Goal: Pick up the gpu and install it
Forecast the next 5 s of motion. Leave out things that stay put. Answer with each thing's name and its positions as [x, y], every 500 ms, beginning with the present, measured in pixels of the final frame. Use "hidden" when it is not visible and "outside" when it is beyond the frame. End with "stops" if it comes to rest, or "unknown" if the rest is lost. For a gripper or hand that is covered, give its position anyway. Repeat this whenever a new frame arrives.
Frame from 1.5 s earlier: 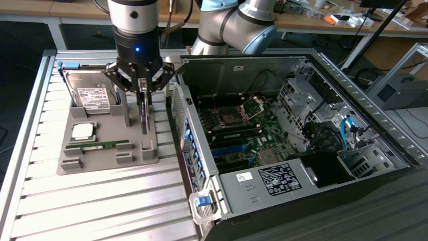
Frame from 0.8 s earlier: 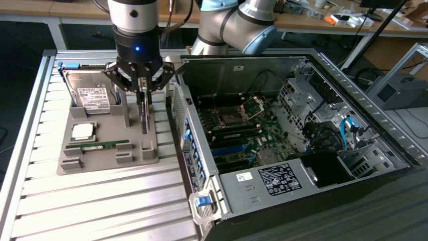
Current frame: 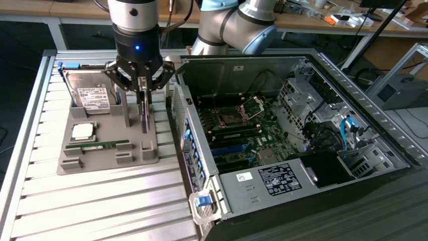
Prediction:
graphics card with metal bracket: [144, 108] [144, 107] [144, 107] [144, 106] [144, 105] [144, 105] [144, 103] [144, 102] stops

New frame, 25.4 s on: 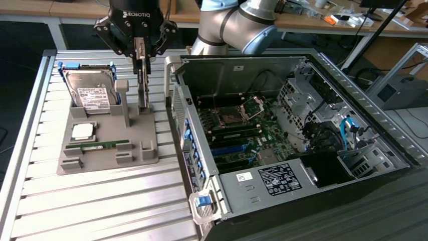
graphics card with metal bracket: [142, 74] [142, 72] [142, 71] [142, 70] [142, 69] [142, 69] [141, 68] stops

